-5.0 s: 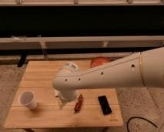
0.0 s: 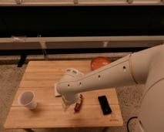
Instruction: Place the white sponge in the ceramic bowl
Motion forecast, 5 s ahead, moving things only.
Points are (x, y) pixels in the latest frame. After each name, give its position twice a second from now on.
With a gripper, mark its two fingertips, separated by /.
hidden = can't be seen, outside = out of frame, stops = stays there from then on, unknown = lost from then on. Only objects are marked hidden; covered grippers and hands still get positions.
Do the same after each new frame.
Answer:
robot's right gripper: (64, 109)/(78, 100) (64, 109)/(78, 99) (65, 109)/(78, 99) (65, 108)/(78, 99) (66, 108)/(79, 98) (66, 107)/(79, 98) (67, 107)/(80, 97) (68, 107)/(80, 97) (70, 106)/(83, 97) (86, 104)/(100, 98) (99, 93)/(114, 90)

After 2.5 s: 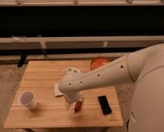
robot's right gripper: (66, 107)/(79, 98) (67, 107)/(80, 97) (68, 107)/(80, 97) (70, 106)/(83, 97) (86, 104)/(100, 98) (99, 93)/(114, 90) (102, 86)/(116, 83) (100, 89)/(114, 85) (99, 89)/(113, 85) (99, 90)/(113, 85) (98, 90)/(112, 85)

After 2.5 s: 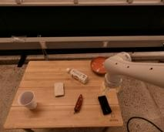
robot's right gripper: (99, 93)/(114, 90) (102, 86)/(116, 83) (100, 89)/(114, 85) (99, 89)/(113, 85) (99, 90)/(113, 85) (98, 90)/(112, 85) (98, 91)/(111, 85) (97, 92)/(110, 86) (97, 93)/(110, 86) stops

